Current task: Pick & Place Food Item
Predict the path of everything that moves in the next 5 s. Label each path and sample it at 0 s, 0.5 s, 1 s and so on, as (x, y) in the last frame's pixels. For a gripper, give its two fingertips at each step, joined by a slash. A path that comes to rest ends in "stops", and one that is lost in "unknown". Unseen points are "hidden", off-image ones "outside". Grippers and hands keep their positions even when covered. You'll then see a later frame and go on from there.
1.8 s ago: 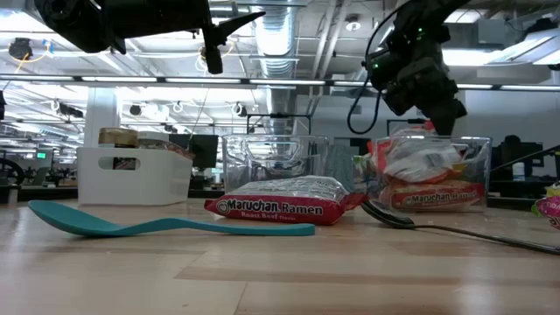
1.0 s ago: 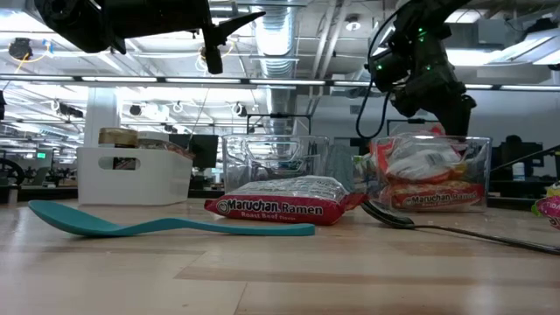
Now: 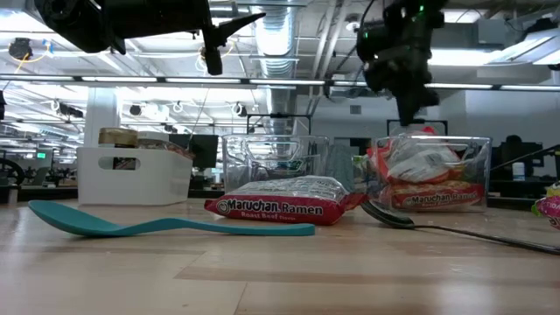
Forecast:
robot's right gripper: (404, 125)/(404, 125) (435, 147)/(435, 147) (409, 120)/(409, 120) (413, 93)/(413, 93) (414, 98)/(414, 98) (413, 97)/(413, 97) (410, 97)/(410, 97) (407, 93)/(407, 93) (415, 68)/(415, 68) (491, 13)/(491, 13) outside

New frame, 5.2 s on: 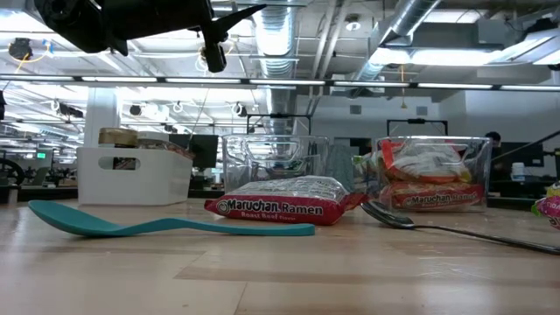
robot's right gripper: outside outside outside outside outside outside outside outside (550, 47)/(550, 47) outside outside

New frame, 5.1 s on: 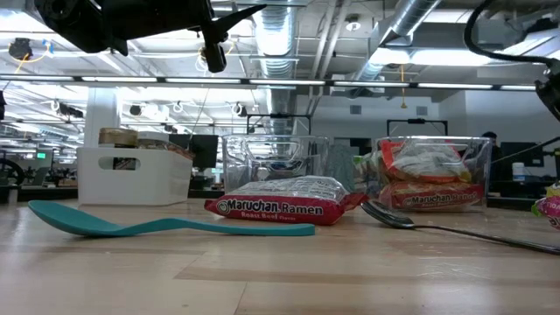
yellow and pink ramen packet: (553, 207) (553, 207) (553, 207) (553, 207) (553, 207) (553, 207) (551, 204) (546, 203) stops

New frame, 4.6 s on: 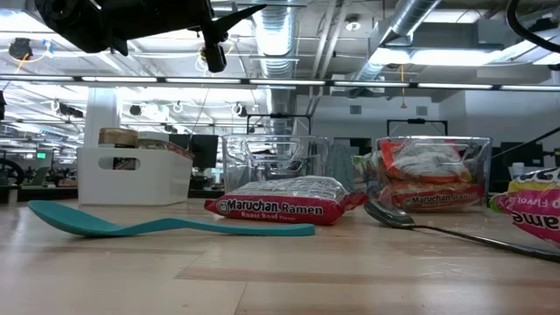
yellow and pink ramen packet: (540, 205) (543, 202) (532, 114) (477, 52) (395, 57) (363, 78) (373, 101) (380, 120) (381, 136) (385, 150) (395, 158)
robot's right gripper: outside outside outside outside (373, 8)/(373, 8) (360, 43)/(360, 43) (375, 68)/(375, 68) (382, 85)/(382, 85) (377, 93)/(377, 93) (382, 122)/(382, 122) (413, 134)/(413, 134)

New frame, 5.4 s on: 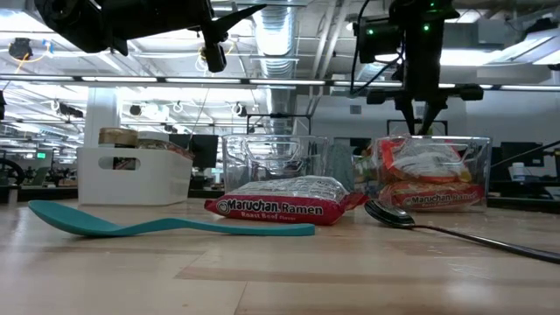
robot's right gripper: (413, 138)/(419, 138) (408, 127)/(427, 128) (416, 110)/(429, 111) (416, 130)/(416, 130) (415, 132)/(415, 132) (414, 90)/(414, 90) (421, 29)/(421, 29) (428, 11)/(428, 12) (436, 69)/(436, 69) (405, 103)/(405, 104) (368, 143)/(368, 143)

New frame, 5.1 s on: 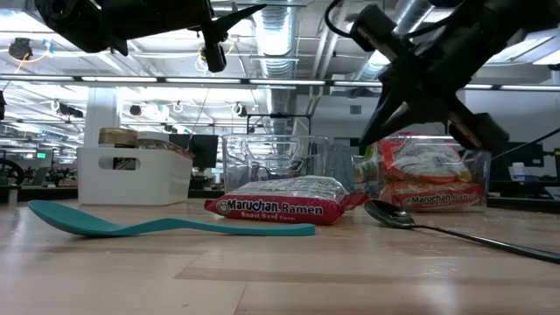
red roast beef ramen packet: (284, 200) (284, 200) (284, 200) (284, 200) (284, 200) (281, 200) (277, 200) (273, 200) (272, 200) (288, 186) (332, 152)
metal spoon: (457, 234) (457, 234) (457, 234) (457, 234) (457, 234) (452, 234) (447, 235) (441, 236) stops
robot's right gripper: (363, 143)/(363, 143) (376, 160)/(376, 160) (365, 176)/(365, 176) (364, 190)/(364, 190) (355, 183)/(371, 196) (348, 182)/(365, 197) (335, 194)/(352, 210) (333, 197)/(343, 207) (338, 202)/(338, 202) (333, 172)/(333, 172) (347, 106)/(347, 106)

